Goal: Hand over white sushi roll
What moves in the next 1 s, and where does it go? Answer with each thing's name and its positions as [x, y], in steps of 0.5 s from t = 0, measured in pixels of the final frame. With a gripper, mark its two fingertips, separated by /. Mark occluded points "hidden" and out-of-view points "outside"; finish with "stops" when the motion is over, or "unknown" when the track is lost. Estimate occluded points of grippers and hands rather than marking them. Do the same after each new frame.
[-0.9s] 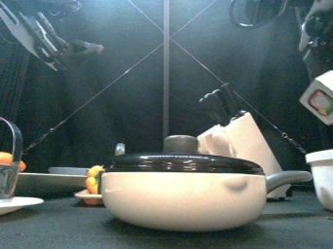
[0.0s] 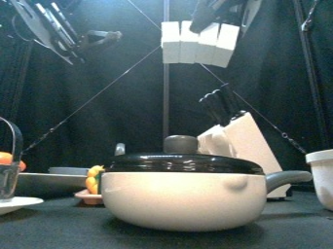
white sushi roll: [199, 44] [174, 34] [163, 32]
left gripper: [121, 35]/[100, 0] [144, 41]/[126, 0] [156, 50]/[148, 14]
right gripper: [193, 31]/[198, 48] [170, 21]/[176, 39] [158, 18]/[166, 37]

